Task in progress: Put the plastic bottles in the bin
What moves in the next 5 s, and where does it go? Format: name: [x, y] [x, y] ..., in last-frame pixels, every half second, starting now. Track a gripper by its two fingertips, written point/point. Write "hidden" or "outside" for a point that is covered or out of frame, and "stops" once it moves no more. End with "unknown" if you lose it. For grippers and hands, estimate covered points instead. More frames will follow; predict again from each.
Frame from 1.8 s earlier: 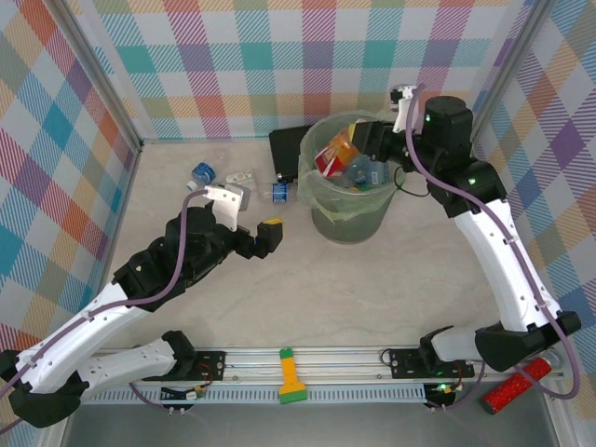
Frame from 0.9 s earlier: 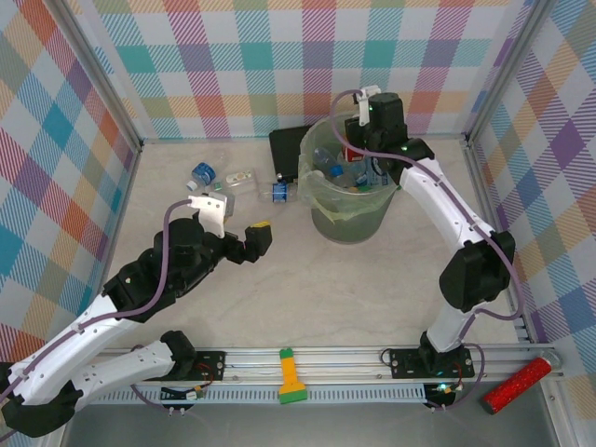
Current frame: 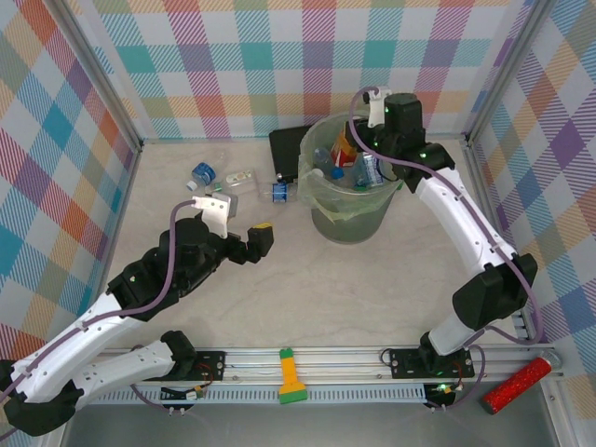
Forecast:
red and gold label tea bottle: [346, 147] [350, 160] [347, 157] [343, 155] stops
robot's left gripper: [233, 213]/[269, 224] [234, 213]/[270, 225] [232, 213]/[268, 223] [232, 214]/[269, 220] [232, 214]/[265, 208] [231, 186]/[260, 177] [221, 178]/[248, 167] [223, 189]/[250, 178] [218, 188]/[245, 175] [220, 181]/[246, 170] [221, 198]/[247, 187]
robot's right gripper: [350, 125]/[360, 124] [348, 139]/[358, 138] [343, 139]/[364, 136] [350, 128]/[386, 123] [348, 155]/[382, 151] [346, 163]/[378, 159] [346, 168]/[378, 164] [346, 169]/[378, 164] [346, 173]/[378, 169] [346, 174]/[377, 169] [344, 177]/[375, 173]

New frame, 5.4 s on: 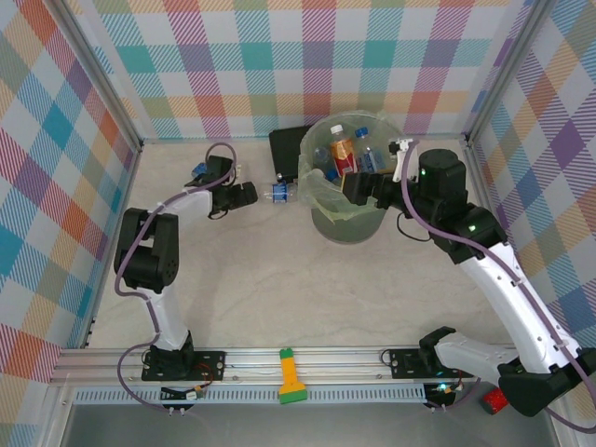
clear square bottle with green neck band: [236, 182] [234, 182] [231, 173] [240, 158] [258, 155] [275, 162] [284, 165] [290, 163] [336, 131] [335, 146] [330, 154]
robot's left gripper: [224, 204]/[249, 196] [232, 209]/[244, 206] [231, 198]/[242, 195] [236, 188]/[248, 186] [249, 186]/[262, 188] [259, 197]/[271, 203] [266, 199]/[278, 206] [253, 192]/[286, 210] [230, 194]/[266, 207] stops
robot's right gripper: [345, 178]/[375, 174] [346, 178]/[376, 174] [345, 178]/[376, 175] [339, 177]/[368, 174] [318, 158]/[341, 155] [291, 144]/[309, 144] [280, 155]/[293, 155] [292, 147]/[304, 147] [334, 120]/[353, 117] [328, 130]/[347, 124] [321, 138]/[340, 133]

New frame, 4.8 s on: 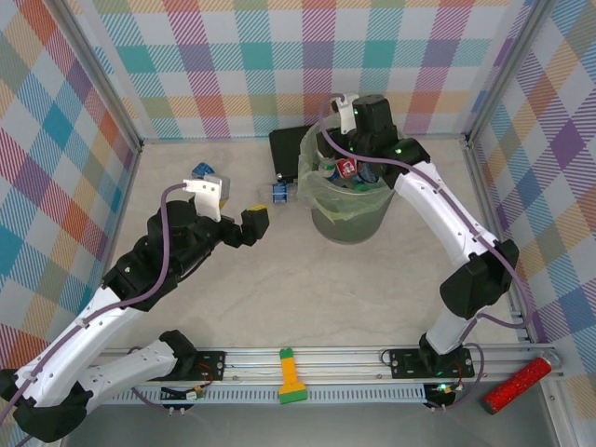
clear square bottle with green neck band: [330, 154] [331, 154] [328, 149] [327, 151] [326, 152] [326, 155] [325, 159] [324, 163] [323, 165] stops
robot's left gripper: [229, 196]/[264, 206] [230, 196]/[265, 206] [226, 199]/[261, 208] [226, 202]/[262, 211] [225, 203]/[260, 212] [225, 203]/[260, 212] [225, 204]/[260, 212] [225, 204]/[260, 212] [226, 204]/[261, 212] [226, 206]/[261, 213] [230, 209]/[266, 212]
robot's right gripper: [321, 138]/[340, 132] [324, 137]/[342, 130] [320, 129]/[339, 122] [317, 139]/[336, 132] [320, 139]/[339, 134] [319, 133]/[339, 129] [315, 152]/[334, 147] [310, 154]/[338, 148] [325, 129]/[341, 125] [324, 156]/[339, 152] [325, 145]/[358, 138]

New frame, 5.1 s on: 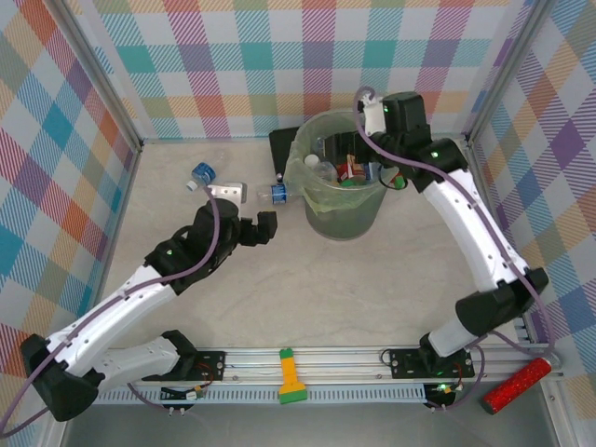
blue-label bottle with blue cap: [279, 194] [279, 194] [279, 194] [278, 198] [273, 208] [269, 218] [269, 224] [275, 226] [274, 223] [275, 217] [279, 211]
robot's left gripper: [232, 210]/[268, 213] [224, 213]/[255, 202] [244, 198]/[271, 184] [242, 202]/[269, 189] [227, 228]/[255, 215] [229, 232]/[260, 222] [252, 237]/[281, 236] [261, 238]/[288, 242] [263, 238]/[282, 241] [256, 213]/[276, 217] [261, 216]/[281, 224]
robot's right gripper: [329, 145]/[362, 139] [341, 165]/[373, 160] [343, 168]/[374, 164] [342, 170]/[373, 166] [338, 173]/[369, 169] [336, 175]/[366, 171] [340, 175]/[369, 171] [339, 177]/[369, 172] [339, 177]/[369, 173] [328, 176]/[350, 171] [297, 178]/[309, 178]

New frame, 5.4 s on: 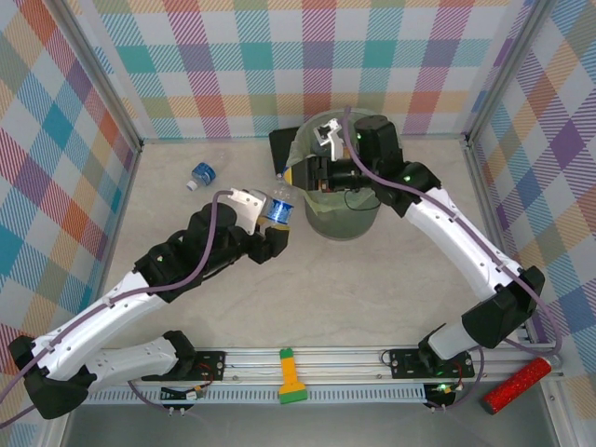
blue-label bottle with blue cap: [281, 206] [283, 209] [289, 199] [321, 159] [333, 150] [344, 140] [350, 137] [347, 132] [345, 129] [344, 130] [344, 135]
robot's left gripper: [268, 218]/[286, 229] [270, 221]/[288, 232] [256, 214]/[288, 233] [231, 211]/[267, 224] [232, 215]/[267, 227] [223, 218]/[258, 228] [225, 218]/[260, 228] [221, 218]/[256, 228] stops
robot's right gripper: [286, 177]/[297, 177] [286, 175]/[292, 175] [289, 170]/[295, 170] [341, 117]/[350, 115] [345, 105]/[355, 102] [346, 102]/[356, 99] [349, 97]/[359, 95] [344, 101]/[354, 98] [343, 108]/[353, 105] [342, 108]/[352, 104] [342, 119]/[353, 115]

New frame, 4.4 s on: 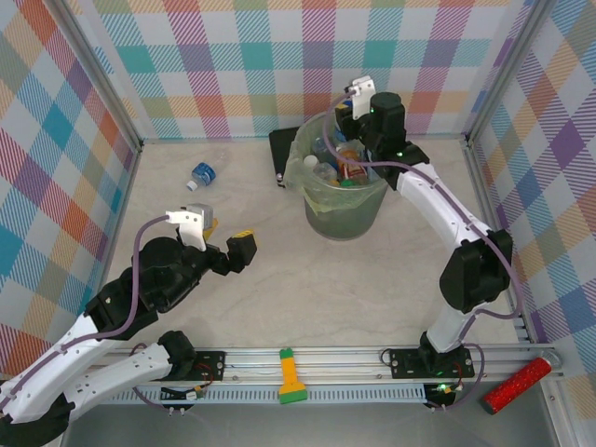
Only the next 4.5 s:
blue-label bottle with blue cap: [344, 129] [344, 134] [344, 142] stops
robot's left gripper: [219, 221]/[254, 231] [217, 221]/[252, 231] [216, 222]/[251, 231] [218, 223]/[252, 232] [220, 222]/[255, 230] [203, 209]/[240, 205] [183, 200]/[213, 186] [177, 188]/[203, 173] [191, 177]/[215, 165] [204, 192]/[225, 184]
robot's right gripper: [342, 107]/[352, 103] [341, 118]/[351, 114] [341, 123]/[352, 120] [338, 137]/[358, 132] [342, 132]/[365, 127] [345, 144]/[378, 138] [352, 169]/[381, 162] [356, 177]/[385, 171] [359, 181]/[388, 176] [359, 180]/[388, 176]

